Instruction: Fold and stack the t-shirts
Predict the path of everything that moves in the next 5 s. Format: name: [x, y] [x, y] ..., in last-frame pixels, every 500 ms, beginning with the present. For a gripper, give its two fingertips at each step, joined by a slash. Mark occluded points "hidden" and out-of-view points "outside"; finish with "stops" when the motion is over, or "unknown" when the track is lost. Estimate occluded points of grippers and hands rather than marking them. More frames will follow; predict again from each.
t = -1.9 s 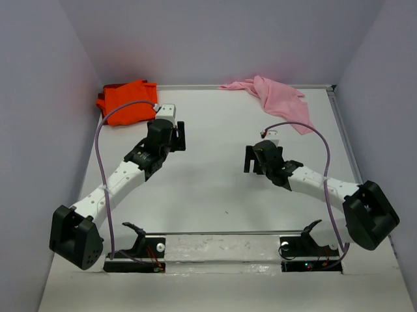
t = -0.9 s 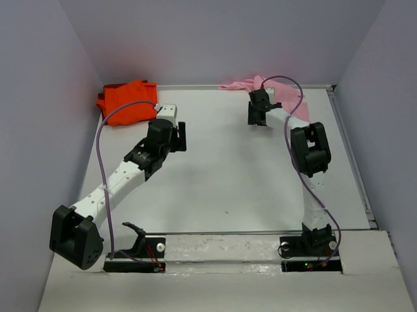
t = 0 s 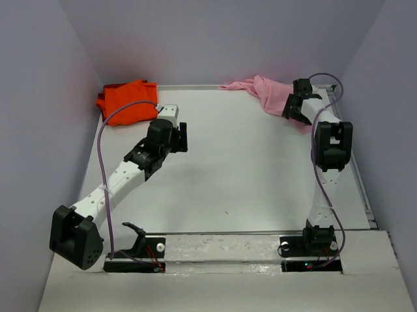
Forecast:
pink t-shirt: [279, 100] [280, 101] [269, 112] [249, 132] [247, 134] [247, 134] [247, 134] [246, 133] [245, 133] [241, 126] [228, 122]
robot's right gripper: [289, 118]/[306, 124] [295, 125]/[295, 125] [268, 143]/[268, 143] [239, 175]/[239, 175] [232, 169]/[242, 169] [238, 189]/[248, 189] [236, 194]/[245, 194] [231, 191]/[240, 190] [233, 189]/[233, 189] [221, 167]/[221, 167] [206, 109]/[206, 109]

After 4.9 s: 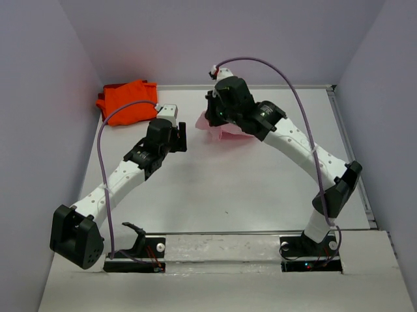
pink t-shirt: [228, 122] [231, 124] [233, 160] [233, 168] stops
robot's right gripper: [206, 115]/[206, 115] [237, 67]/[237, 67] [238, 130]/[238, 130] [224, 168]/[224, 168] [219, 168]/[233, 164] [218, 179]/[231, 175] [217, 180]/[229, 177] [220, 180]/[231, 176] [220, 173]/[228, 171] [216, 169]/[224, 166] [210, 173]/[222, 167]

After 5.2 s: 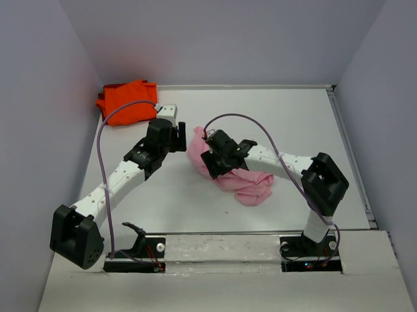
pink t-shirt: [233, 168] [233, 168] [233, 168] [233, 168] [233, 168] [231, 164] [240, 149] [247, 162] [236, 159] [223, 161] [223, 163]
robot's left gripper: [167, 137]/[184, 139] [167, 137]/[184, 139] [167, 137]/[184, 139] [167, 137]/[184, 139] [167, 138]/[184, 139] [167, 137]/[185, 139] [171, 134]/[188, 134] [167, 131]/[184, 131] [159, 133]/[176, 132] stops
robot's right gripper: [211, 175]/[222, 168] [208, 171]/[219, 164] [207, 172]/[217, 166] [211, 169]/[214, 167] [214, 166]/[214, 166] [229, 113]/[229, 113] [292, 63]/[292, 63] [261, 120]/[261, 120] [189, 108]/[189, 108] [244, 124]/[244, 124] [278, 160]/[278, 160]

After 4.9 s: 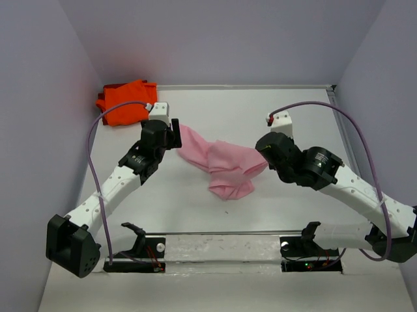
pink t-shirt: [223, 162] [223, 166] [242, 151] [265, 155] [278, 158] [276, 158] [260, 159] [247, 159] [232, 159] [224, 161] [224, 161]
robot's left gripper: [160, 133]/[178, 133] [161, 134]/[179, 134] [177, 145]/[192, 144] [194, 149]/[207, 148] [226, 171]/[238, 173] [232, 168]/[232, 168] [209, 139]/[209, 139] [166, 137]/[166, 137] [166, 114]/[166, 114] [165, 140]/[171, 136] [170, 127]/[181, 124]
robot's right gripper: [275, 151]/[275, 151] [278, 172]/[278, 172] [289, 107]/[289, 107] [319, 71]/[319, 71] [307, 80]/[307, 80] [313, 82]/[313, 82] [309, 92]/[309, 92] [347, 91]/[347, 91] [287, 75]/[287, 75] [267, 111]/[267, 111] [264, 113]/[264, 113]

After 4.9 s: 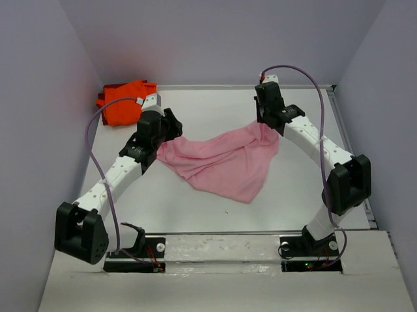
pink t-shirt: [224, 161] [224, 161] [224, 161] [224, 161] [223, 159] [223, 155] [202, 166] [225, 172] [219, 143] [222, 106] [222, 150]
robot's left gripper: [170, 127]/[180, 124] [179, 152]/[190, 152] [184, 171]/[193, 173] [188, 176]/[189, 176] [184, 166]/[184, 166] [159, 118]/[159, 118] [119, 129]/[119, 129] [134, 109]/[134, 109] [152, 83]/[152, 83] [125, 83]/[125, 83] [130, 125]/[130, 125]
robot's right gripper: [265, 113]/[265, 113] [262, 114]/[262, 114] [262, 115]/[262, 115] [263, 113]/[263, 113] [265, 114]/[265, 114] [293, 109]/[293, 109] [327, 133]/[327, 133] [338, 116]/[338, 116] [288, 78]/[288, 78] [319, 70]/[319, 70] [343, 126]/[343, 126]

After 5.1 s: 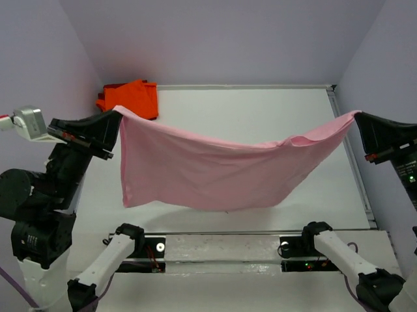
pink t-shirt: [222, 164] [237, 156] [207, 166] [206, 161] [204, 163] [204, 168] [205, 172] stops
robot's left gripper: [124, 104]/[124, 104] [163, 57]/[163, 57] [156, 116]/[156, 116] [160, 108]/[160, 108] [150, 103]/[150, 103] [148, 121]/[148, 121] [148, 134]/[148, 134] [146, 145]/[146, 145] [143, 147]/[143, 147] [139, 143]/[139, 143] [139, 144]/[139, 144]
robot's right gripper: [356, 109]/[356, 109] [300, 46]/[300, 46] [264, 107]/[264, 107] [262, 106]/[262, 106] [272, 121]/[272, 121] [276, 140]/[276, 140] [270, 157]/[270, 157] [262, 171]/[267, 172] [257, 154]/[271, 157] [254, 152]/[267, 155] [239, 136]/[251, 138]

